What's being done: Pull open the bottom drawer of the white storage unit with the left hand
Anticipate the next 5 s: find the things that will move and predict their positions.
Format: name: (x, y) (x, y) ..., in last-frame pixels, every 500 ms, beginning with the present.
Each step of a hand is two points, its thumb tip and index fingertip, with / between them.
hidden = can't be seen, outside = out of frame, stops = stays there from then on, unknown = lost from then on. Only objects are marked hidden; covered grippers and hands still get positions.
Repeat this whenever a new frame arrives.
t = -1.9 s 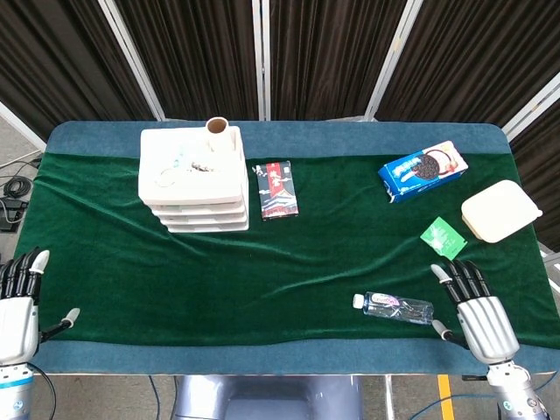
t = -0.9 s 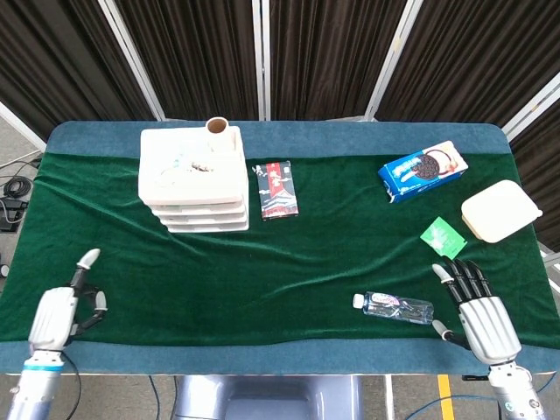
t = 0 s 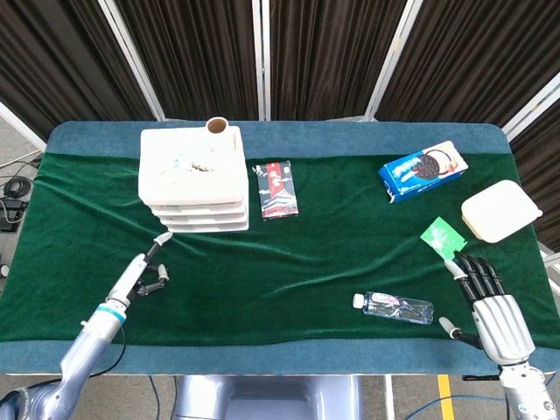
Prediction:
left robot hand: (162, 267)/(170, 234) (178, 259)/(187, 229) (188, 253)/(197, 227) (193, 248)/(201, 221) (199, 247)/(206, 221) (205, 246)/(212, 220) (207, 245)/(214, 220) (206, 246)/(215, 225) (206, 253)/(220, 234) (201, 257)/(217, 235) (183, 254)/(196, 227)
right robot hand: (442, 319)/(447, 262) (444, 318)/(450, 260) (445, 318)/(453, 259) stops

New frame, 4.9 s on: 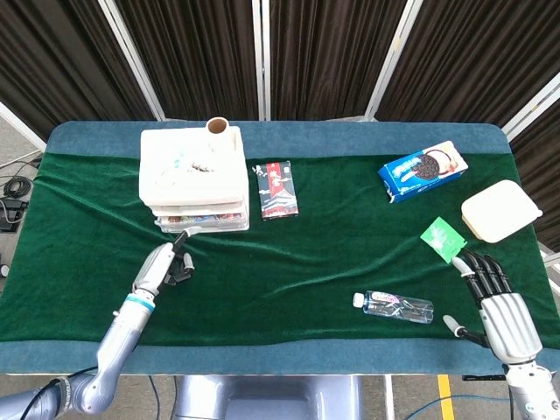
translucent drawer with colorful items: (200, 201) (200, 201) (200, 201) (200, 202) (200, 203) (200, 204) (201, 213) (202, 220) (202, 223) (202, 225) (203, 228)
left robot hand: (186, 255)/(200, 228) (171, 247)/(181, 220) (175, 244)/(180, 220) (178, 244)/(184, 221) (180, 245)/(187, 223) (182, 246)/(188, 224) (181, 247)/(190, 232) (182, 250)/(192, 240) (183, 253)/(193, 244) (183, 257)/(194, 249) (184, 258)/(195, 251)

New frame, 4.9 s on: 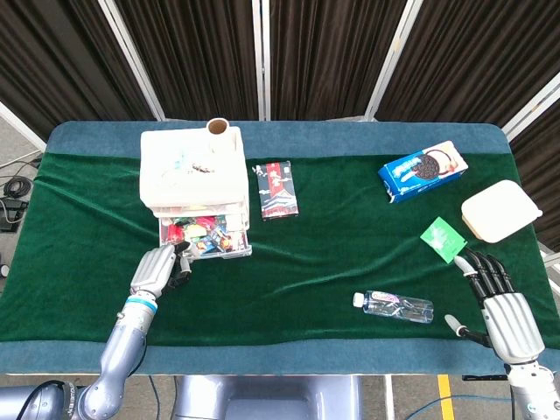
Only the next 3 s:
left robot hand: (184, 258)/(195, 251) (185, 260)/(197, 253) (185, 262)/(197, 254) (186, 262)/(196, 249) (184, 262)/(191, 239) (169, 270)/(174, 238) (148, 283)/(155, 242)

